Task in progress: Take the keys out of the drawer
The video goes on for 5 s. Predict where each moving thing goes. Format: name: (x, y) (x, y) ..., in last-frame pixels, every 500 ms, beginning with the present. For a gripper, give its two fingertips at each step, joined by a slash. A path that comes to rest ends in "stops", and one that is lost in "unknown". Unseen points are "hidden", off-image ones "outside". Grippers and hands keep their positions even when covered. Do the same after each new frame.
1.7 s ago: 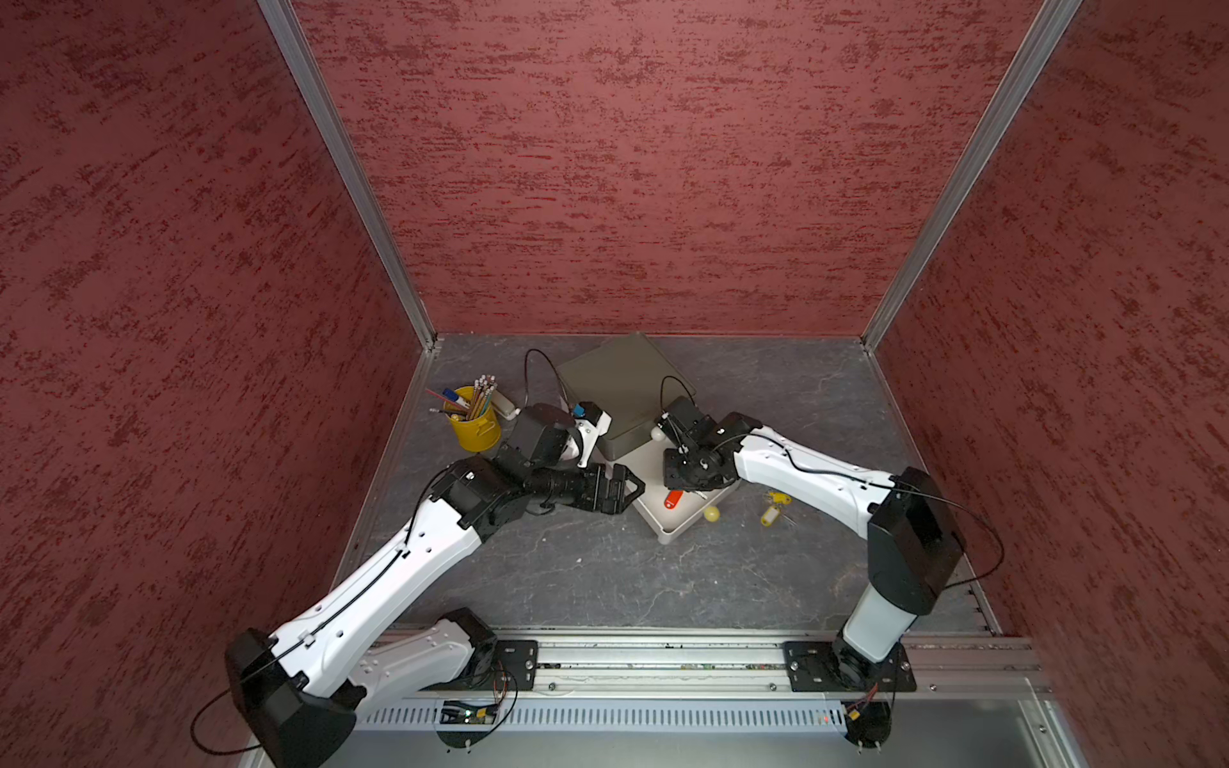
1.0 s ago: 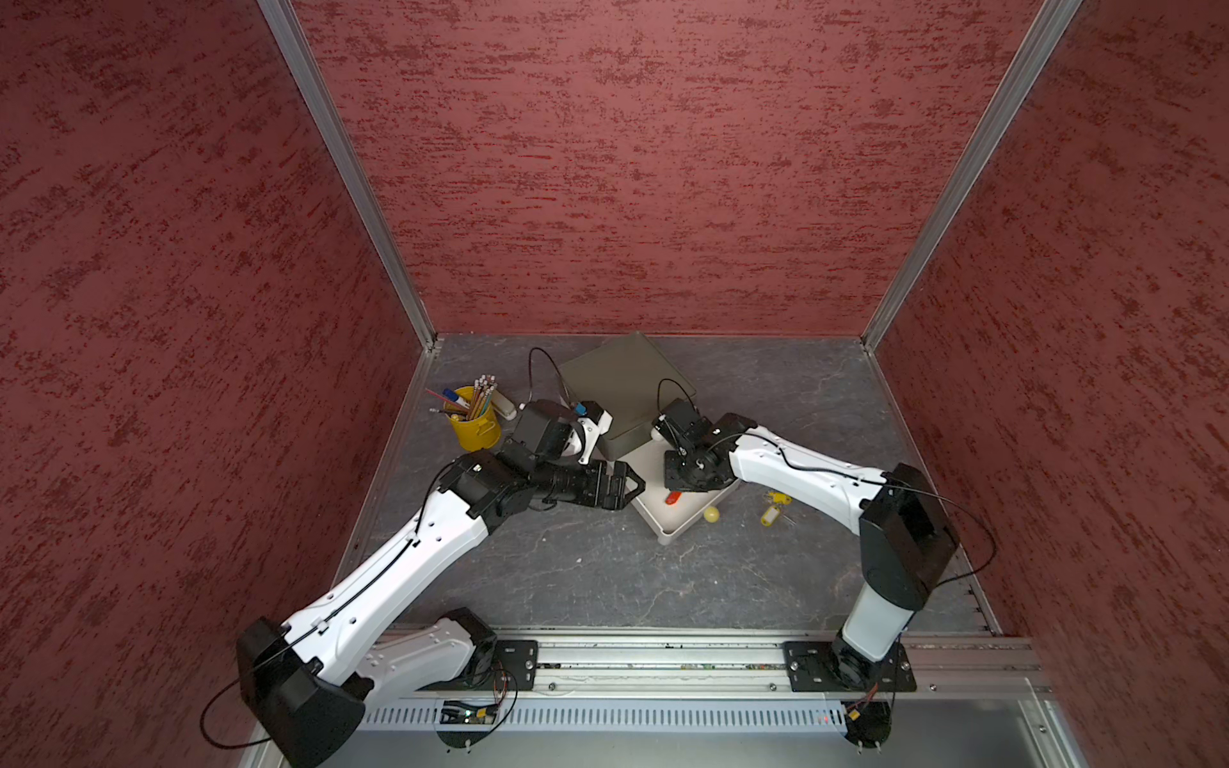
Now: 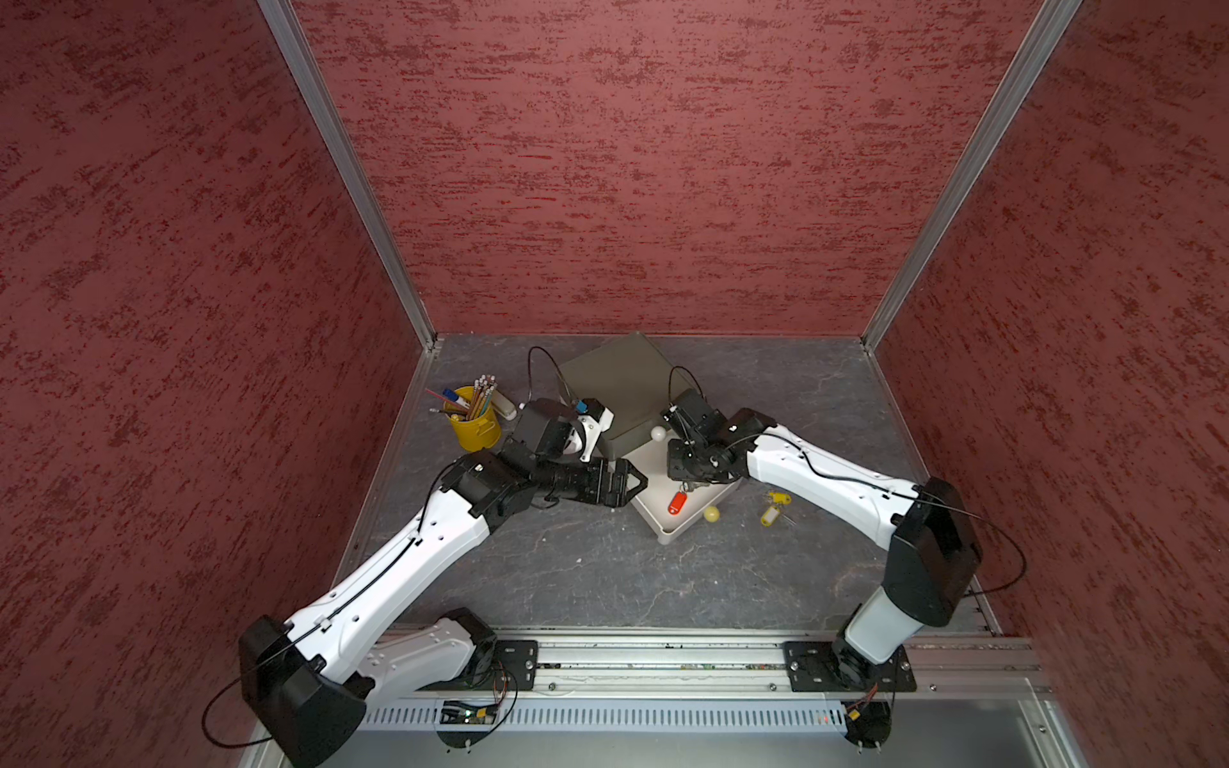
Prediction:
key with red tag: (680, 497) (683, 497) (687, 496) (690, 495) (691, 494) (691, 493) (691, 493) (689, 493) (688, 489) (689, 466) (719, 445)
robot's left gripper: (604, 477)/(646, 483) (606, 477)/(647, 483) (605, 478)/(646, 484) (603, 479)/(643, 483) (605, 478)/(646, 483) (609, 475)/(649, 479) (607, 475)/(647, 479) (603, 477)/(643, 479) (602, 479)/(641, 481) (611, 464)/(649, 468) (645, 439)/(680, 449)
robot's right gripper: (681, 467)/(687, 467) (673, 481)/(688, 482) (675, 486)/(687, 487) (683, 486)/(684, 486) (686, 474)/(687, 474) (677, 461)/(694, 464) (675, 479)/(693, 482) (679, 483)/(688, 484) (684, 482)/(685, 482) (688, 451)/(689, 451) (724, 424)/(725, 424)

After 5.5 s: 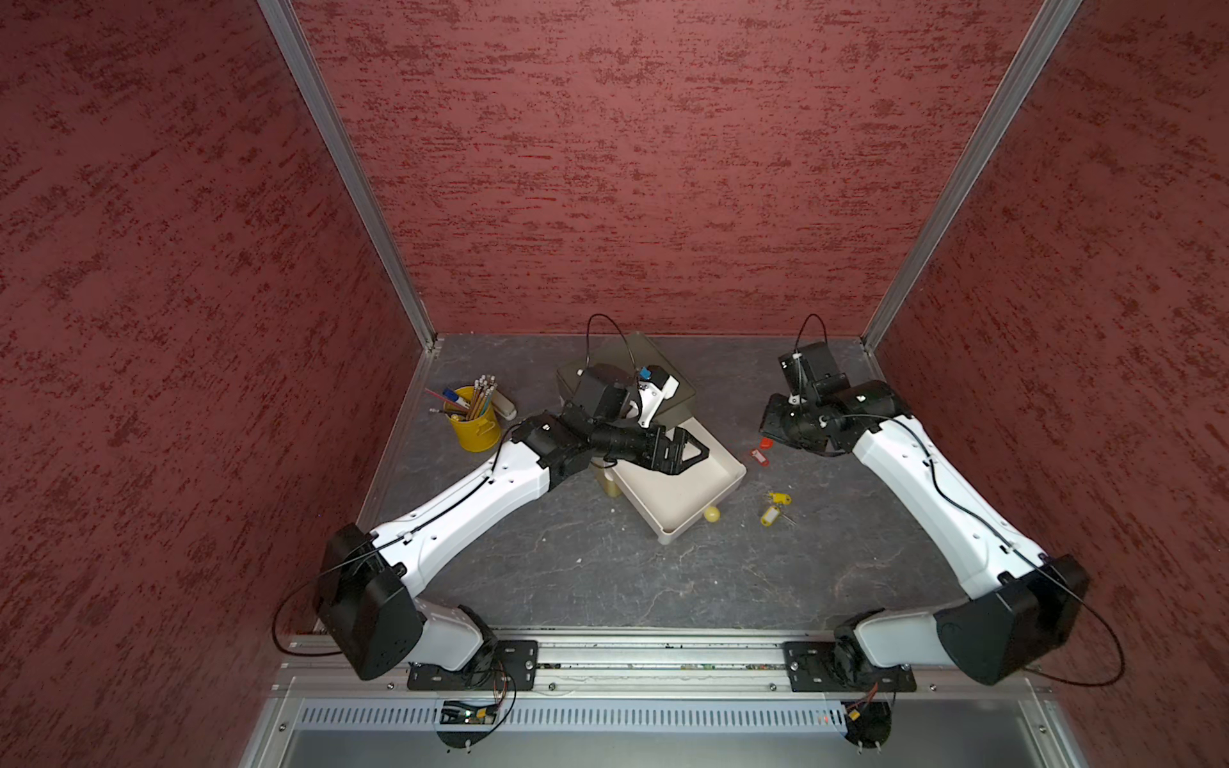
key with red tag: (768, 442) (763, 450) (757, 458) (755, 466) stops
robot's left gripper: (670, 443)/(707, 454) (681, 458)/(720, 469) (677, 461)/(716, 473) (675, 463)/(715, 475) (675, 464)/(714, 476) (671, 468)/(711, 479) (673, 456)/(713, 468) (639, 417)/(679, 423) (620, 398)/(659, 397) (617, 405)/(656, 403) (617, 409)/(656, 407)
robot's right gripper: (776, 428)/(776, 428) (778, 440)/(779, 440) (760, 453)/(761, 453) (756, 457)/(756, 457) (762, 457)/(763, 458) (760, 455)/(766, 459) (759, 439)/(767, 444) (743, 427)/(752, 435) (724, 486)/(733, 495) (719, 524)/(729, 536) (706, 513)/(715, 525)

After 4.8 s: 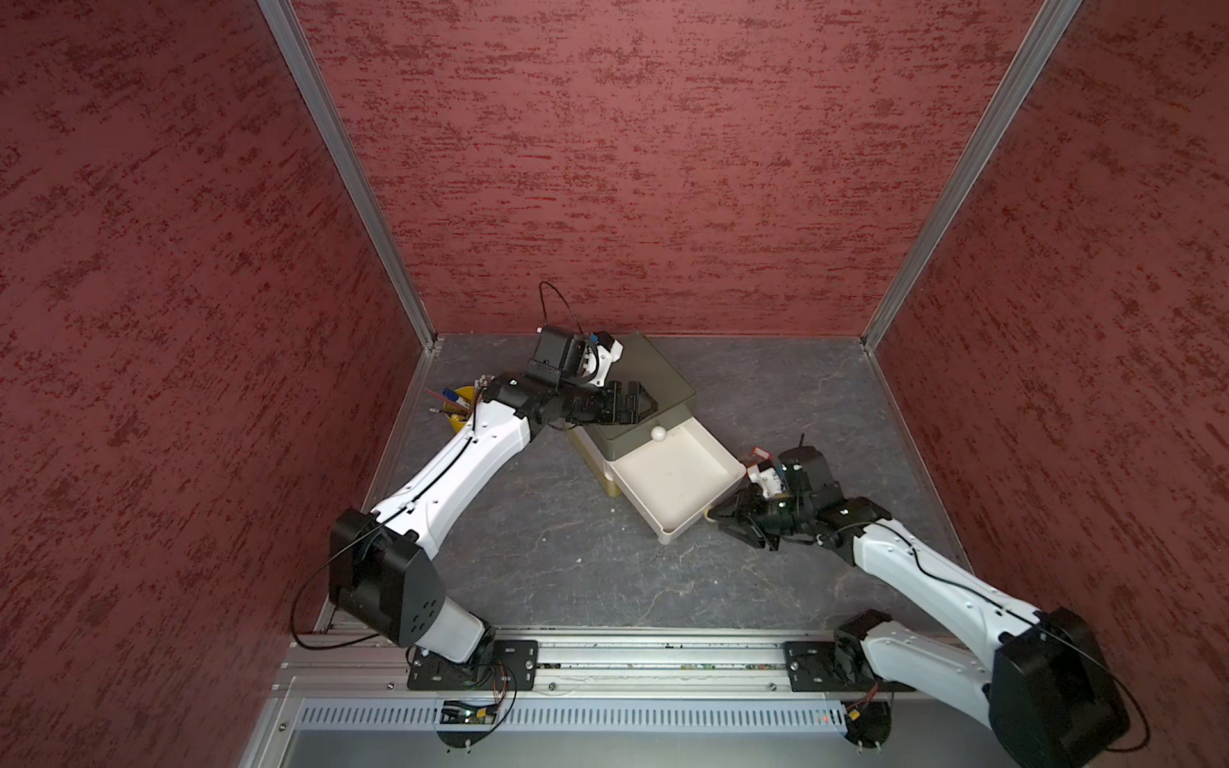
white drawer with yellow knob: (678, 478) (675, 476) (668, 472) (663, 464) (658, 458) (652, 452) (646, 446) (639, 437) (631, 429) stops
robot's right gripper: (708, 515)/(718, 527) (703, 511)/(713, 522) (695, 505)/(704, 516) (691, 492)/(700, 503) (688, 483)/(697, 494) (682, 472)/(691, 483) (677, 464)/(685, 475) (675, 461)/(683, 472) (670, 452)/(677, 465) stops

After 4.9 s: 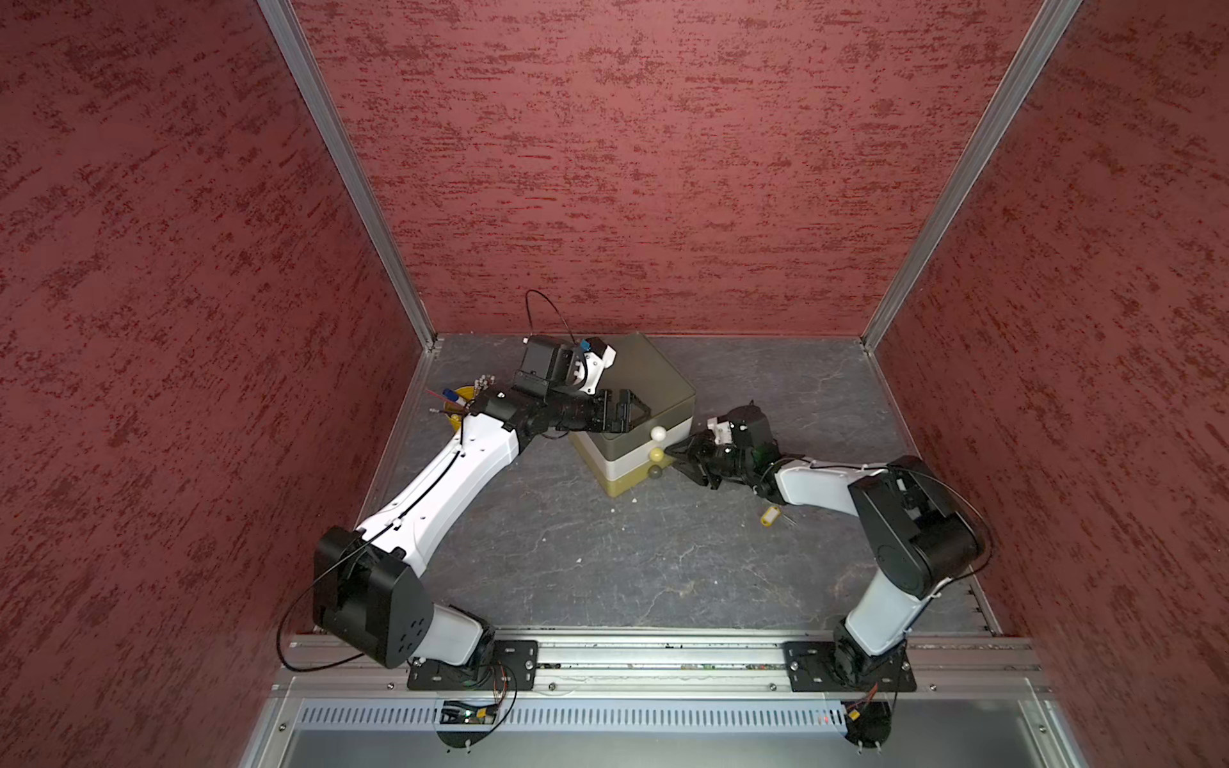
yellow drawer: (628, 444) (628, 444) (628, 444) (628, 444) (628, 444) (628, 444) (628, 444) (628, 444) (629, 444) (638, 455) (652, 470)
robot's right gripper: (668, 448)/(674, 462) (667, 449)/(674, 462) (668, 449)/(675, 463) (677, 452)/(684, 467) (682, 468)/(690, 482) (657, 478)/(665, 492) (650, 467)/(656, 480) (649, 467)/(654, 477) (652, 469)/(655, 478) (662, 481)/(665, 490) (678, 500)/(681, 509)

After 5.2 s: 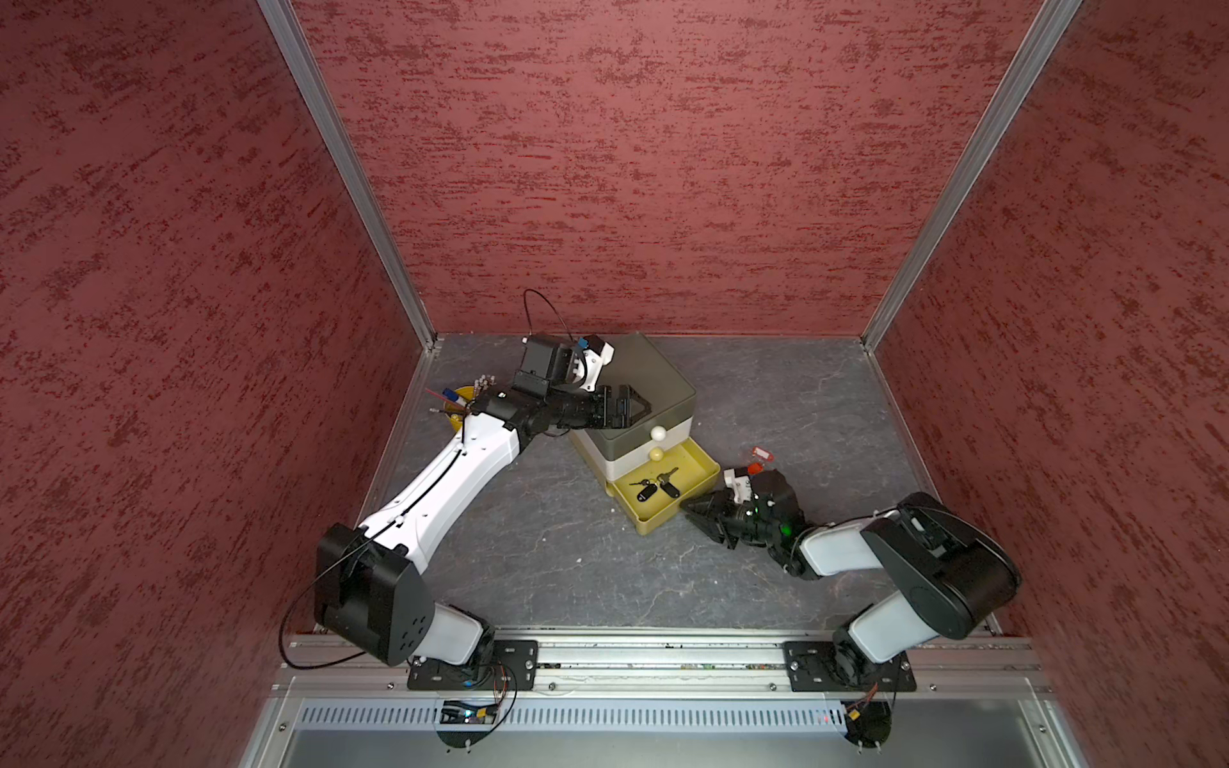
key with black tag: (668, 482) (686, 501) stops
key with black tag: (645, 490) (661, 507) stops
robot's right gripper: (682, 505)/(686, 514) (701, 525)/(706, 534) (708, 532)/(713, 539) (715, 533)/(724, 543) (700, 491)/(714, 498) (684, 486)/(698, 492) (673, 494)/(687, 499) (679, 495)/(694, 499) (681, 506)/(697, 509) stops

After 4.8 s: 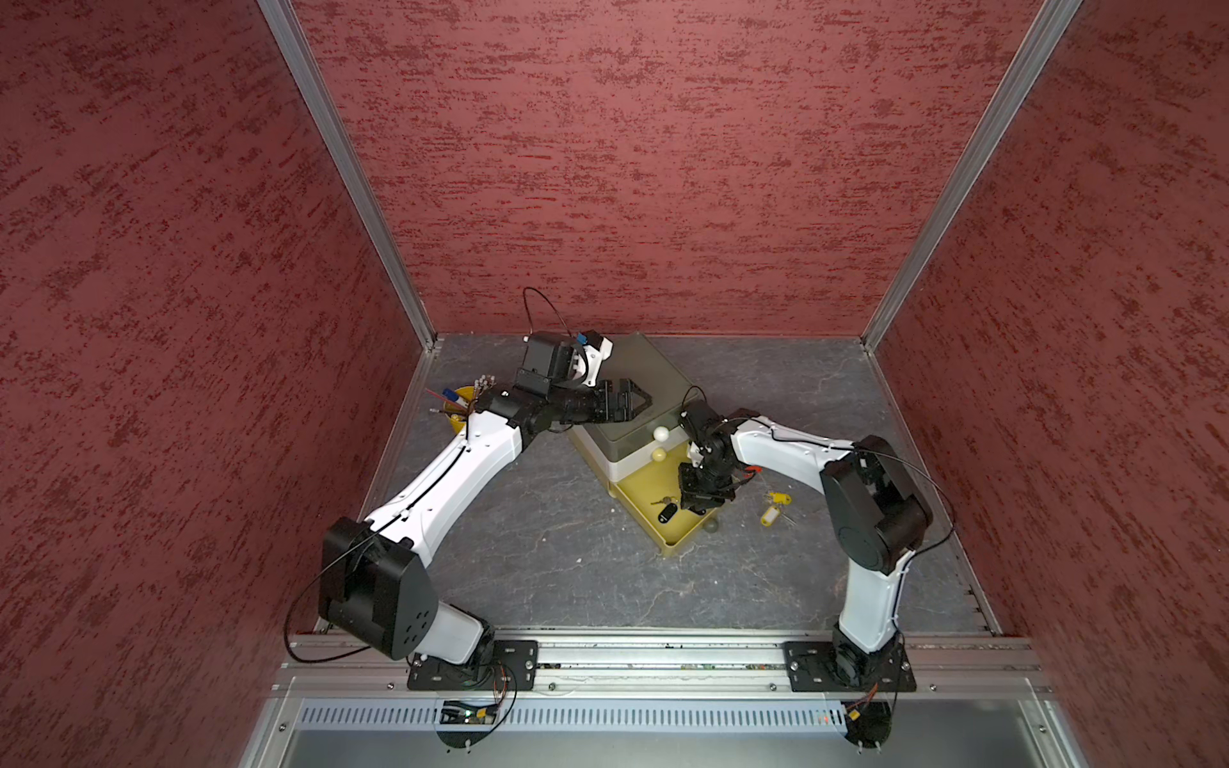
key with black tag: (693, 501) (693, 499) (693, 496) (692, 492) (694, 483) (702, 471) (723, 479) (748, 502) (766, 533) (773, 555) (771, 563)
robot's left gripper: (613, 405)/(650, 401) (612, 404)/(649, 400) (612, 404)/(649, 401) (612, 404)/(649, 400) (612, 401)/(649, 397) (632, 399)/(669, 406) (669, 431)/(700, 463) (691, 468)/(719, 511) (714, 495)/(740, 543) stops
robot's right gripper: (682, 507)/(696, 508) (688, 507)/(690, 507) (692, 502)/(692, 502) (695, 490)/(696, 490) (696, 478)/(697, 478) (705, 463)/(706, 463) (728, 465)/(729, 465) (757, 500)/(758, 500) (774, 529)/(774, 529) (781, 553)/(782, 553) (778, 563)/(778, 563)

